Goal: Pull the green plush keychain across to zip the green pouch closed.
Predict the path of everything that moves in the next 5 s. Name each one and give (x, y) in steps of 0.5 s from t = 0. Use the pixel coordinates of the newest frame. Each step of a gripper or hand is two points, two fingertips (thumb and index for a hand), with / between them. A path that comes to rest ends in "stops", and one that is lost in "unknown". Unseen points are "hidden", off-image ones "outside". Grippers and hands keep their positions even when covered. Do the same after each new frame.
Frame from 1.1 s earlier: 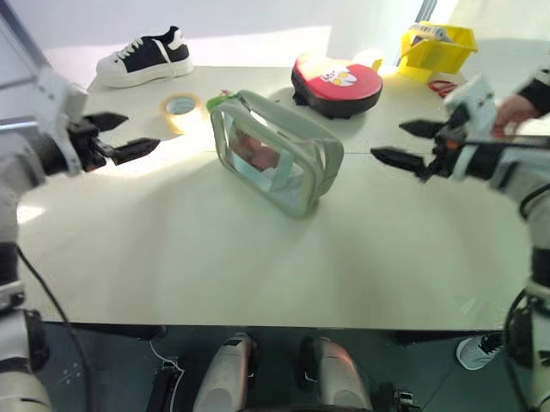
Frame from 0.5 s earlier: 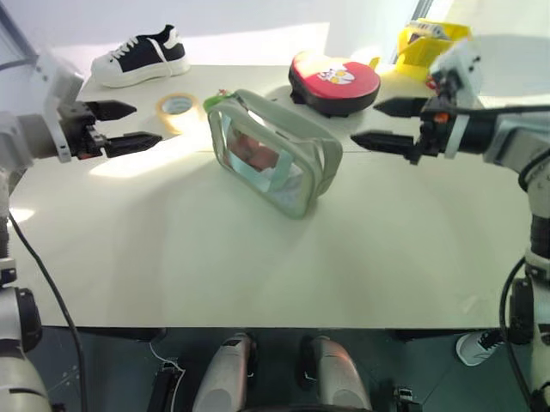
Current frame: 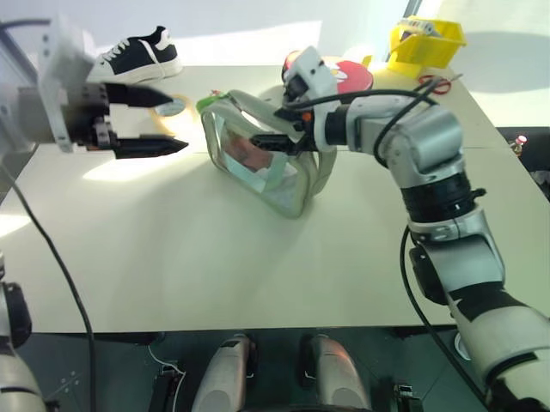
green pouch with clear window: (269, 153) (268, 153) (259, 148) (272, 161) (276, 162) (277, 163) (277, 163) (275, 163) (273, 163) stops
green plush keychain: (211, 103) (208, 105) (192, 112) (203, 137) (206, 140) (206, 141) (205, 125) (226, 111) (255, 122) stops
left gripper: (174, 100)/(189, 144) (169, 110)/(187, 152) (167, 109)/(185, 152) (171, 109)/(188, 151) (174, 114)/(193, 150) (179, 127)/(197, 151) (195, 130)/(202, 137) (214, 113)/(218, 127) (224, 125)/(234, 156) (206, 141)/(216, 163) (213, 153)/(216, 158)
right gripper: (273, 113)/(249, 140) (260, 124)/(254, 133) (264, 114)/(263, 119) (282, 126)/(280, 147) (303, 131)/(300, 154) (324, 148)/(318, 158) (323, 146)/(317, 157) (321, 146)/(315, 156) (318, 146)/(312, 157) (316, 147)/(311, 157) (294, 133)/(288, 155)
human hand: outside (527, 123)/(519, 127) (517, 132)/(508, 135) outside outside outside (534, 135)/(524, 141) (528, 129)/(517, 134) outside outside (548, 153)/(545, 154)

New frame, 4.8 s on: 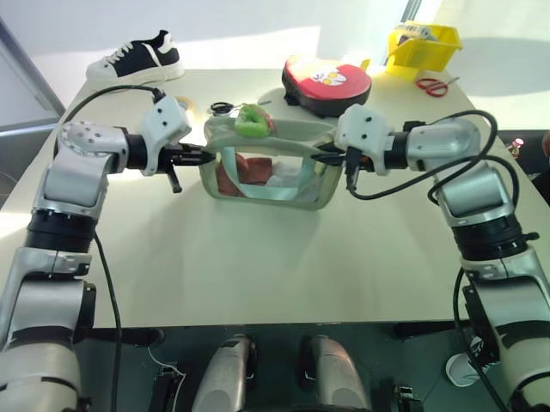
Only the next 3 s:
green plush keychain: (253, 122) (253, 123) (252, 116) (332, 98) (348, 124) (343, 162) (340, 185)
left gripper: (212, 153)/(216, 157) (213, 154)/(216, 158) (213, 154)/(216, 159) (213, 154)/(216, 159) (210, 146)/(217, 160) (206, 136)/(220, 161) (192, 124)/(214, 157)
right gripper: (315, 147)/(310, 157) (262, 112)/(254, 152) (255, 113)/(248, 130) (334, 92)/(330, 100) (365, 98)/(355, 115) (379, 114)/(360, 141) (375, 124)/(354, 160)

